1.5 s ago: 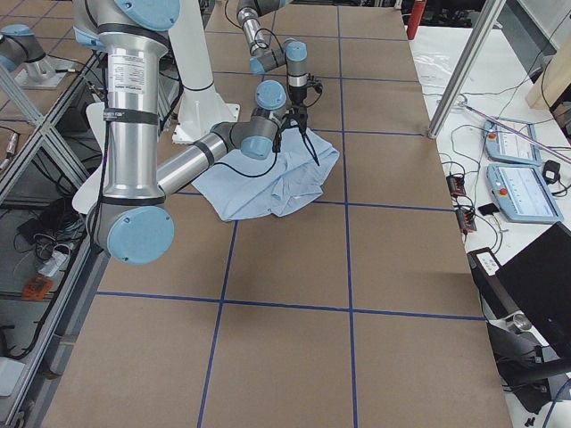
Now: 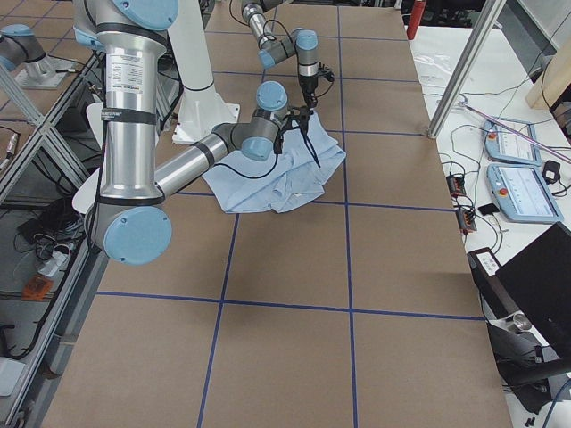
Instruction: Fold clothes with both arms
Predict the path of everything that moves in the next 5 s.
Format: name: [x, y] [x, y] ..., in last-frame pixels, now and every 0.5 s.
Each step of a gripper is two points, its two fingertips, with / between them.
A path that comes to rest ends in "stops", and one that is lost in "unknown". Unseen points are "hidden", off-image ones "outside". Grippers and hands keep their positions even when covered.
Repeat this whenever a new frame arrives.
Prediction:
light blue shirt: [275, 168] [295, 157] [316, 146] [326, 141] stops
robot's left gripper: [313, 114]/[313, 114] [347, 103]/[347, 103] [375, 105]/[375, 105] [381, 106]/[381, 106] [382, 90]/[386, 96] [360, 69]/[363, 76] [340, 59]/[342, 65] [335, 63]/[337, 68] [332, 66]/[334, 72] [331, 68]/[333, 73] [329, 70]/[330, 76]
robot's right gripper: [280, 126]/[280, 149] [285, 125]/[285, 148] [286, 125]/[286, 148] [288, 125]/[288, 148] [291, 127]/[291, 150] [294, 120]/[295, 138] [294, 126]/[296, 140] [290, 135]/[294, 149] [287, 141]/[291, 154] [289, 142]/[293, 155] [294, 148]/[298, 161]

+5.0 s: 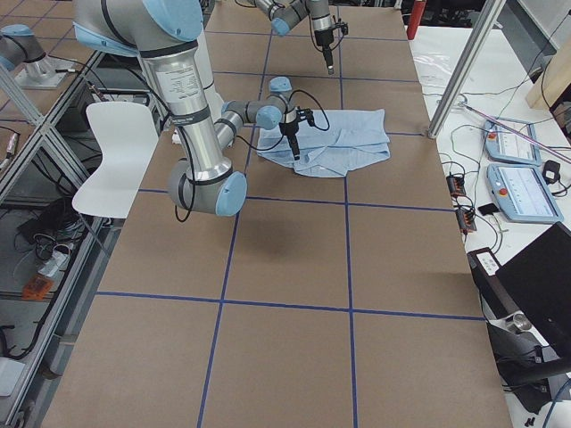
robot's left gripper: [329, 70]/[330, 76] [325, 72]/[327, 78] [325, 73]/[327, 78] [325, 73]/[327, 78] [325, 73]/[327, 79] [325, 74]/[327, 80] [325, 73]/[327, 79] [324, 73]/[326, 78] [305, 81]/[308, 86] [274, 100]/[280, 106] [265, 107]/[271, 115]
robot's right gripper: [294, 149]/[298, 162] [301, 166]/[307, 179] [313, 147]/[320, 160] [325, 137]/[332, 150] [331, 148]/[339, 159] [333, 153]/[341, 164] [348, 168]/[357, 180] [352, 166]/[361, 181] [328, 154]/[333, 172] [303, 139]/[304, 158] [296, 135]/[297, 154]

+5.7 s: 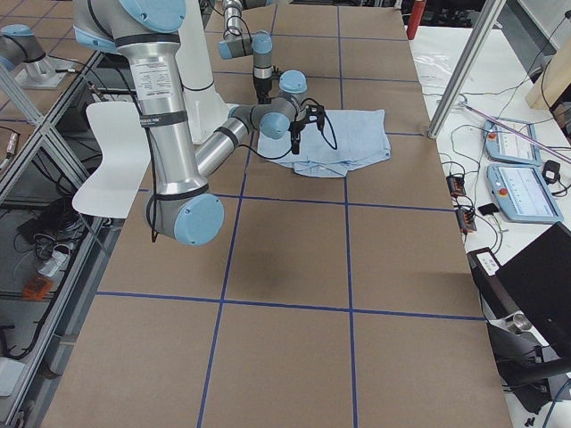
robot's right gripper: [296, 134]/[296, 153] [296, 134]/[296, 153] [296, 134]/[296, 153] [296, 135]/[296, 154] [296, 134]/[296, 154] [289, 132]/[283, 149] [273, 135]/[262, 149] [267, 139]/[255, 151] [267, 144]/[255, 156] stops

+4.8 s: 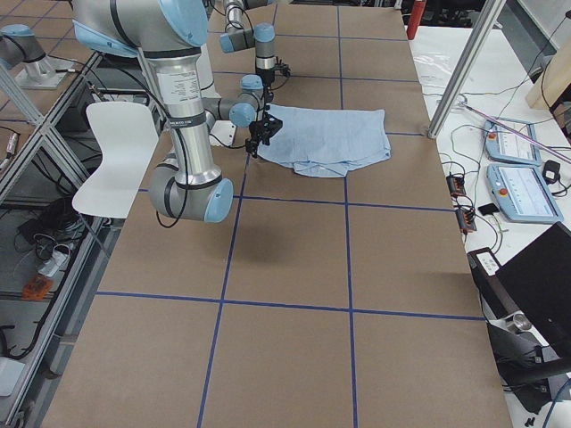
light blue shirt: [325, 140] [325, 140] [325, 140] [326, 140] [316, 138] [306, 137] [295, 135] [300, 137] [306, 138] [311, 138] [316, 138]
robot's left gripper: [267, 111]/[267, 111] [267, 111]/[267, 111] [268, 110]/[268, 110] [268, 110]/[268, 110] [266, 104]/[266, 104] [255, 92]/[255, 92] [245, 81]/[245, 81] [262, 84]/[262, 84] [294, 84]/[294, 84] [315, 92]/[315, 92] [330, 95]/[330, 96]
robot's right gripper: [267, 146]/[255, 158] [267, 146]/[256, 156] [264, 150]/[262, 152] [266, 146]/[266, 146] [263, 137]/[263, 137] [245, 122]/[245, 122] [238, 115]/[237, 115] [267, 122]/[267, 122] [299, 124]/[299, 124] [322, 125]/[321, 126] [337, 131]/[337, 131]

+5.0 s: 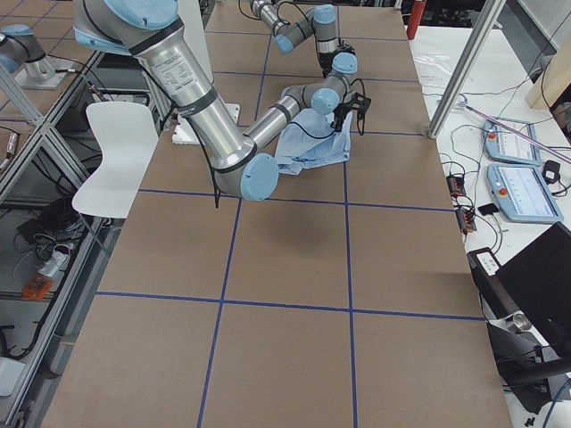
robot's left gripper: [331, 96]/[331, 96] [342, 100]/[342, 100] [346, 103]/[346, 103] [345, 99]/[350, 103] [351, 88]/[359, 94] [357, 73]/[363, 81] [358, 70]/[364, 78] [358, 70]/[364, 78] [358, 70]/[364, 77] [357, 62]/[362, 69] [349, 39]/[350, 46]
robot's right gripper: [338, 131]/[338, 131] [343, 133]/[343, 133] [343, 136]/[343, 136] [348, 134]/[342, 144] [348, 125]/[340, 141] [334, 122]/[332, 138] [331, 123]/[331, 136] [337, 126]/[337, 139] [358, 126]/[359, 140] [377, 128]/[379, 142] [385, 156]/[390, 174]

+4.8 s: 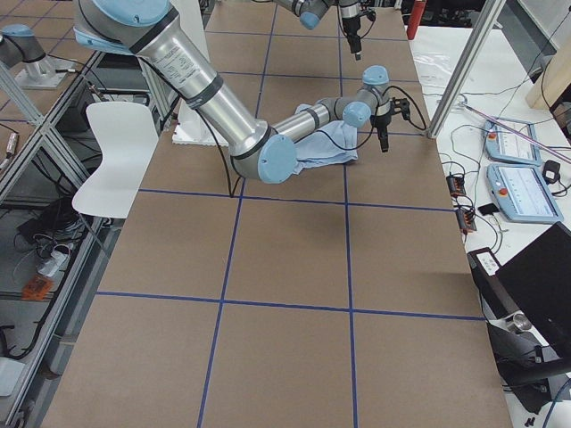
robot's left gripper: [352, 52]/[356, 59] [350, 21]/[349, 29] outside/[345, 1] outside outside outside stops
robot's right gripper: [382, 139]/[386, 155] [381, 174]/[389, 193] [360, 219]/[370, 244] [340, 255]/[347, 283] [337, 256]/[342, 283] [320, 242]/[317, 272] [312, 259]/[307, 290] [316, 272]/[312, 303] stops

